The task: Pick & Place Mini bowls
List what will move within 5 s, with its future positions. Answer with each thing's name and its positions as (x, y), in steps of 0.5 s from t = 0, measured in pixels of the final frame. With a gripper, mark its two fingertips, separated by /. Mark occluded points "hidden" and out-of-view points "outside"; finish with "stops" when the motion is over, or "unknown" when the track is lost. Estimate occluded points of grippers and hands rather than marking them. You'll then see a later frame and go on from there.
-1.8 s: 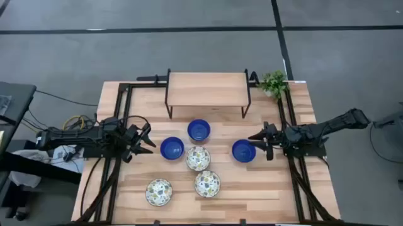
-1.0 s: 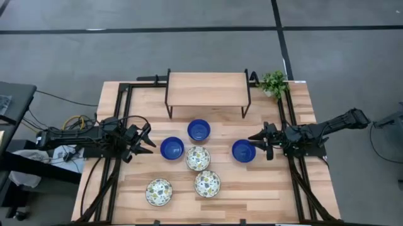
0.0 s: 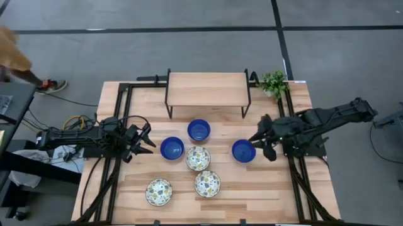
robot's right gripper: (249, 146)/(249, 142) (244, 156)/(244, 152) (254, 147)/(256, 144) (255, 149)/(262, 142) (251, 149)/(257, 143) (251, 151)/(257, 144) (250, 153)/(256, 146) (249, 151)/(255, 145) (251, 150)/(254, 147) (251, 151)/(254, 148) (249, 147)/(252, 144)

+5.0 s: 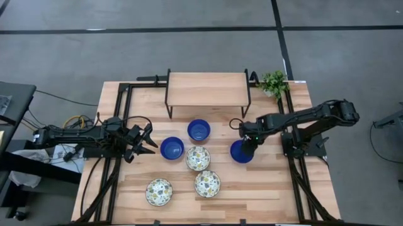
blue mini bowl: (242, 151) (242, 151) (242, 151) (242, 151) (242, 151) (242, 151) (242, 151) (242, 151) (240, 150) (236, 147) (233, 131)
robot's right gripper: (249, 147)/(252, 144) (249, 146)/(251, 143) (248, 146)/(250, 144) (247, 145)/(249, 143) (246, 145)/(249, 142) (246, 145)/(250, 141) (246, 146)/(250, 142) (247, 144)/(249, 143) (246, 143)/(246, 143) (241, 138)/(241, 138) (236, 132)/(236, 132)

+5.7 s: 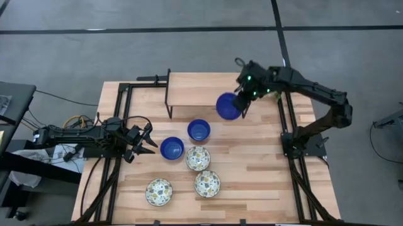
blue mini bowl: (229, 106) (235, 84) (226, 82) (229, 80) (230, 81) (231, 84) (230, 85) stops
robot's right gripper: (237, 98)/(237, 98) (243, 79)/(243, 79) (234, 77)/(234, 77) (236, 76)/(236, 76) (238, 75)/(238, 75) (238, 79)/(238, 79) (237, 80)/(237, 80) (235, 81)/(237, 79) (237, 79)/(239, 78) (239, 75)/(241, 73) (244, 79)/(246, 77)

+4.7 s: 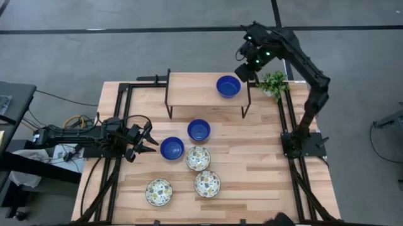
robot's left gripper: (159, 146)/(156, 151) (159, 146)/(156, 151) (159, 145)/(156, 150) (159, 145)/(156, 150) (158, 145)/(156, 150) (158, 145)/(155, 150) (158, 144)/(155, 149) (151, 140)/(148, 146) (153, 133)/(150, 138) (165, 131)/(162, 136) (179, 138)/(175, 142)
robot's right gripper: (241, 75)/(243, 73) (245, 82)/(247, 80) (240, 102)/(241, 99) (236, 131)/(237, 127) (236, 145)/(238, 143) (248, 135)/(249, 132) (257, 129)/(258, 127) (261, 128)/(261, 126) (264, 128)/(263, 125) (262, 130)/(262, 128) (259, 133)/(259, 130)

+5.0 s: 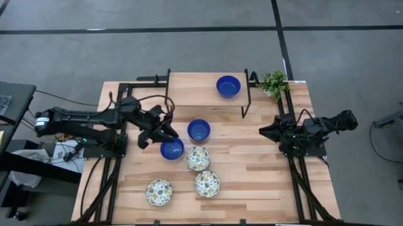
robot's left gripper: (179, 138)/(175, 142) (177, 157)/(174, 158) (182, 154)/(180, 156) (176, 154)/(175, 156) (164, 153)/(163, 153) (170, 150)/(169, 152) (172, 145)/(173, 147) (162, 139)/(164, 141) (160, 143)/(163, 146) stops

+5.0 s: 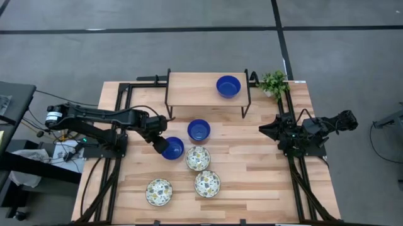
robot's left gripper: (160, 142)/(163, 146) (162, 158)/(163, 163) (164, 159)/(163, 165) (166, 160)/(165, 165) (167, 160)/(165, 166) (168, 159)/(167, 164) (168, 158)/(167, 164) (169, 158)/(168, 163) (170, 155)/(169, 159) (170, 157)/(170, 157) (170, 155)/(170, 155)

